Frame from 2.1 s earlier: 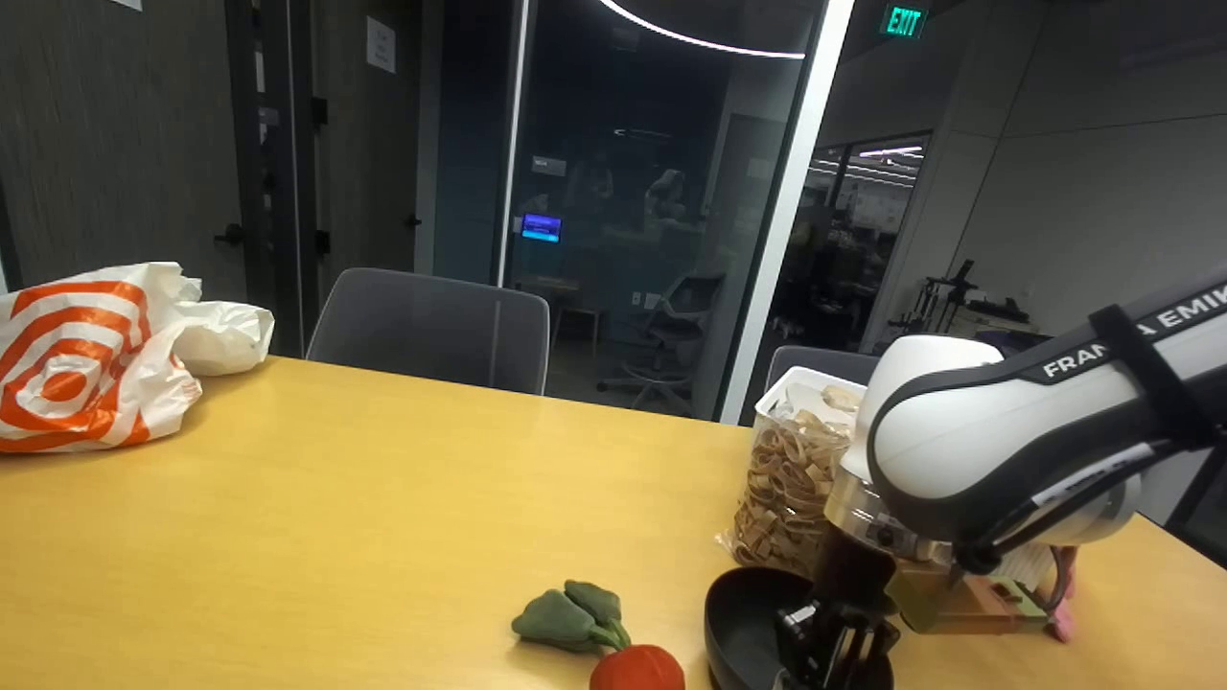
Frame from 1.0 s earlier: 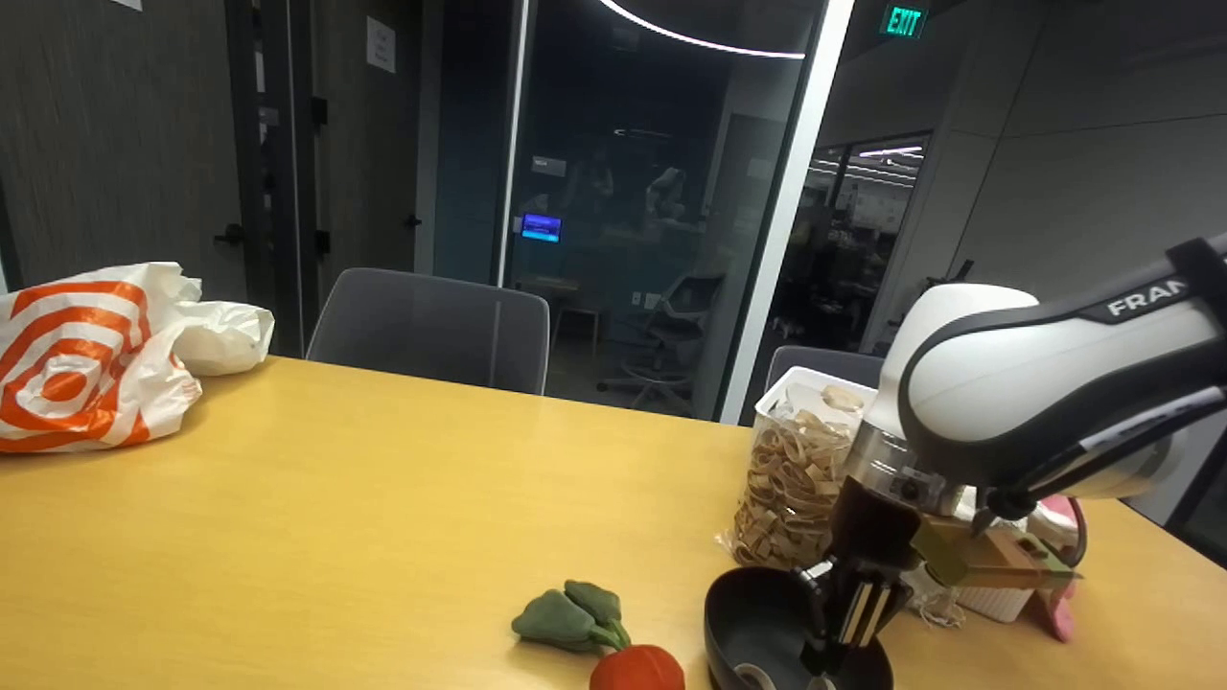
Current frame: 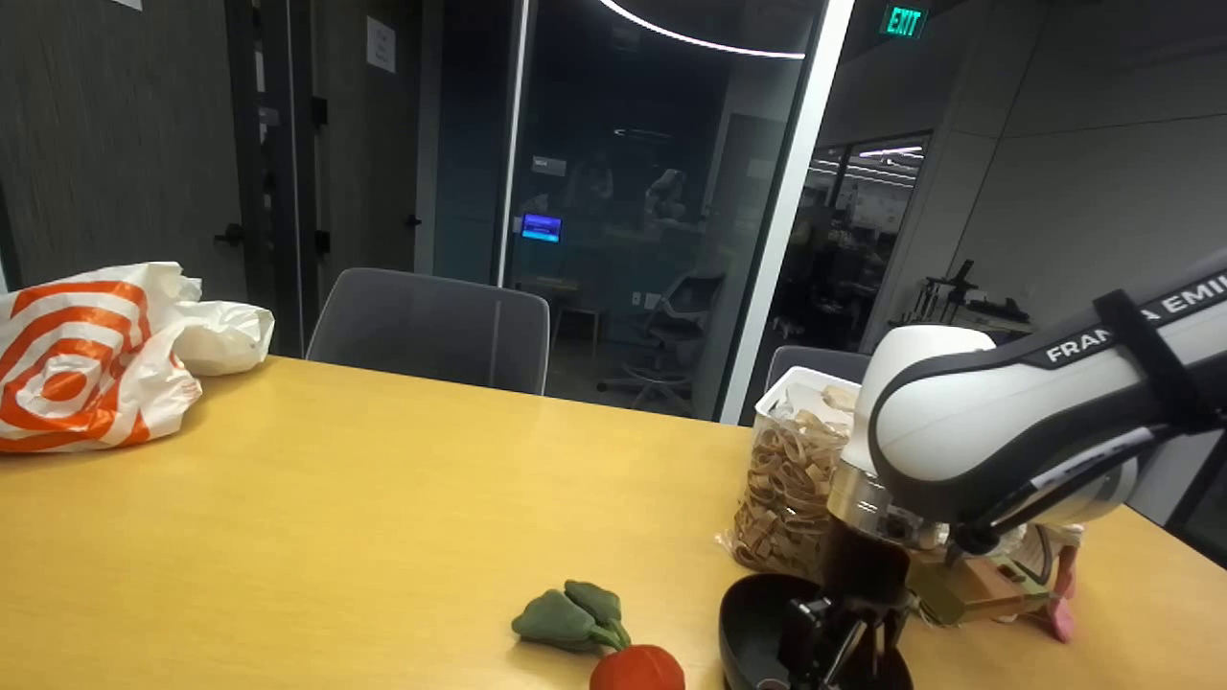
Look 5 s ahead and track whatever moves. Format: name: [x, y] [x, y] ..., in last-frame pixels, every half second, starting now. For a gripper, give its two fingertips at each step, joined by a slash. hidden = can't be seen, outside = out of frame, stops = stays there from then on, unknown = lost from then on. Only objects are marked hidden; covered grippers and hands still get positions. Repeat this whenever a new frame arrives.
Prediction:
black bowl: [815, 654] [817, 654] [817, 654] [817, 654] [817, 654] [804, 654] [795, 653] stops
tan rubber band: [773, 688] [778, 688] [778, 688] hidden [820, 682] [798, 684] [787, 684] [786, 684] [803, 680] stops
gripper: outside outside outside [809, 683]/outside [821, 677]/outside [810, 681]/outside [797, 684]/outside [799, 683]/outside [799, 658]/[769, 687] [798, 671]/outside [799, 676]/outside

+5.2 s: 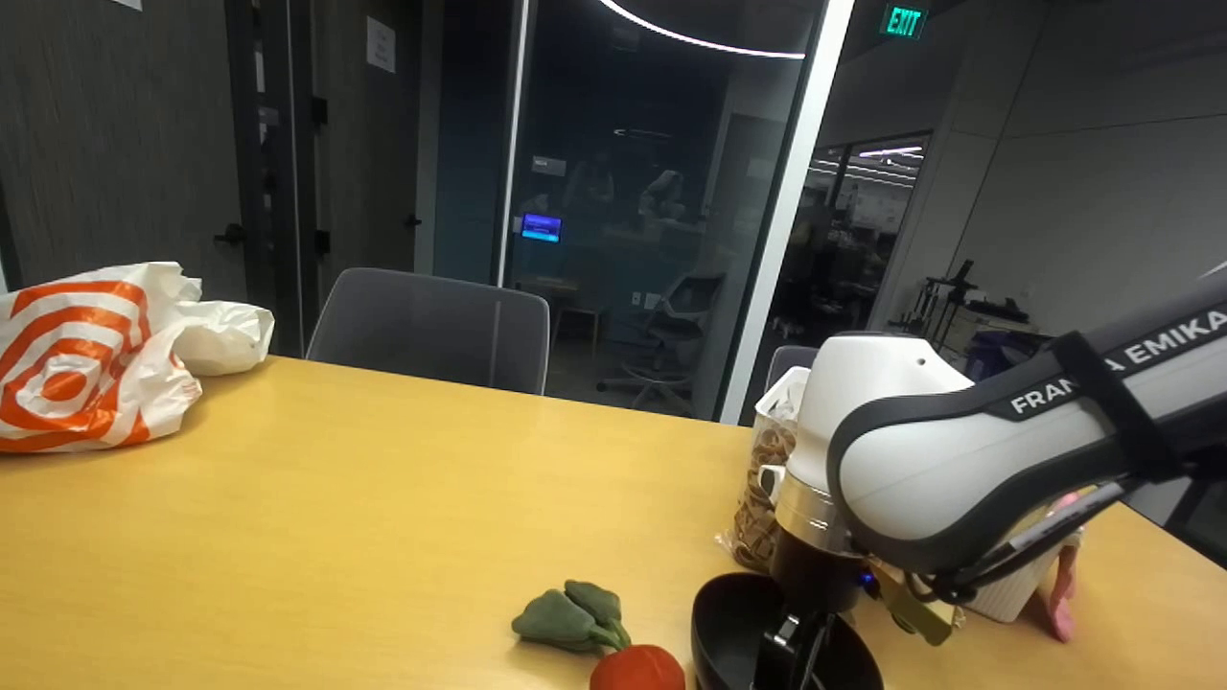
tan rubber band: [805, 684] [809, 681] [813, 677] [823, 655] [854, 559] [883, 466] [865, 410] [840, 412] [827, 422] [826, 424] hidden
gripper: [793, 679]/outside [782, 688]/outside [787, 681]/outside [804, 653]/[799, 662] [840, 568]/[835, 575] [876, 455]/[871, 462] [868, 390]/[863, 398] [845, 391]/[838, 401] [850, 374]/[825, 408] [857, 434]/[832, 468] [735, 540]/[722, 596]

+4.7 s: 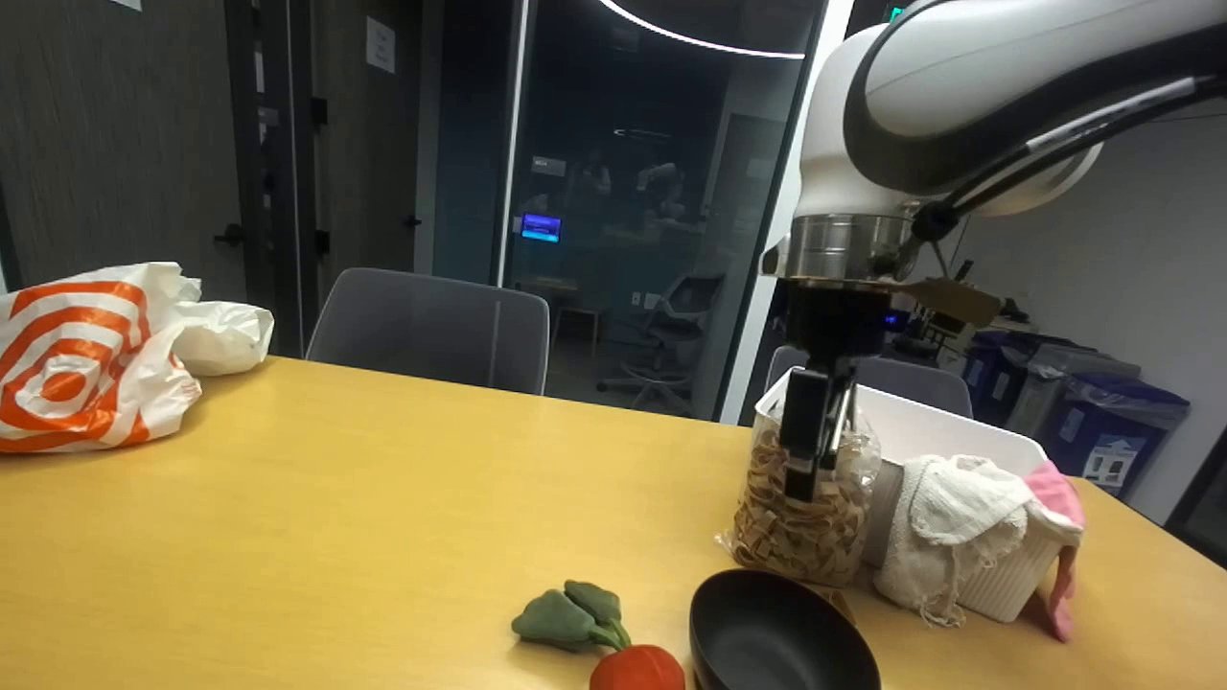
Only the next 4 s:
red plush radish with green leaves: [606, 648] [606, 648] [610, 644] [614, 652] [648, 634] [709, 561] [769, 562] [781, 596] [775, 623]
gripper: [826, 465]/[805, 499] [687, 584]/[671, 654] [634, 675]/outside outside outside [719, 604]/[718, 611] [782, 598]/[782, 606] [803, 600]/[800, 645] [827, 562]/[824, 635]

